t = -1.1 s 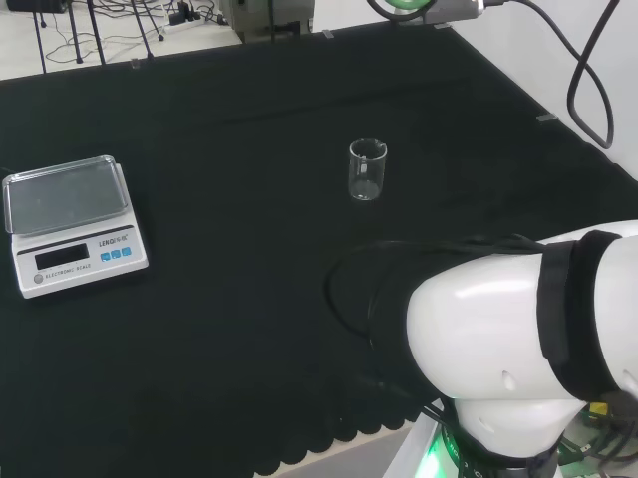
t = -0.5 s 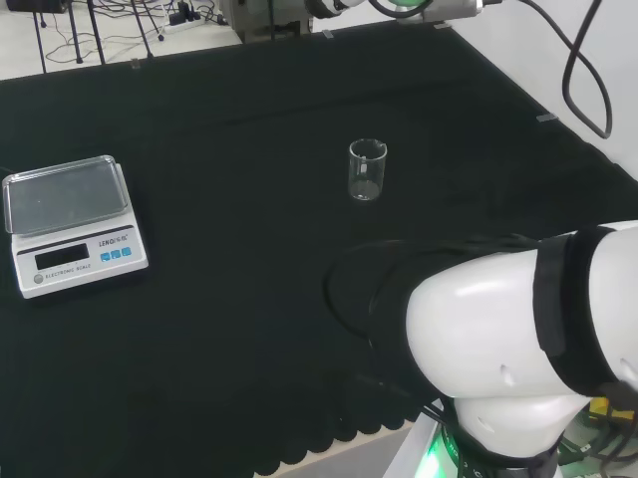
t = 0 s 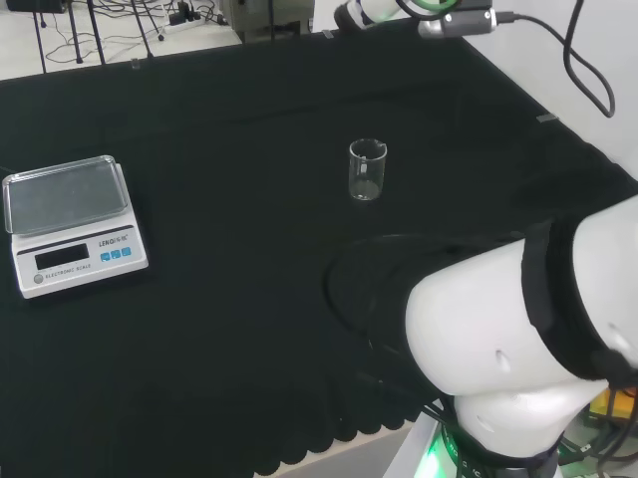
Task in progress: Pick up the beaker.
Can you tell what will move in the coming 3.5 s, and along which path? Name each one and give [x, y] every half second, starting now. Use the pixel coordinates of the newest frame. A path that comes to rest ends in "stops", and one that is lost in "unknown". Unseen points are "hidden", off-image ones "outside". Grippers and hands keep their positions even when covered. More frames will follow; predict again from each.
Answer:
robot's hand: outside [368, 31] [374, 73] [355, 97] [350, 126] [351, 146] [347, 154] [350, 166]

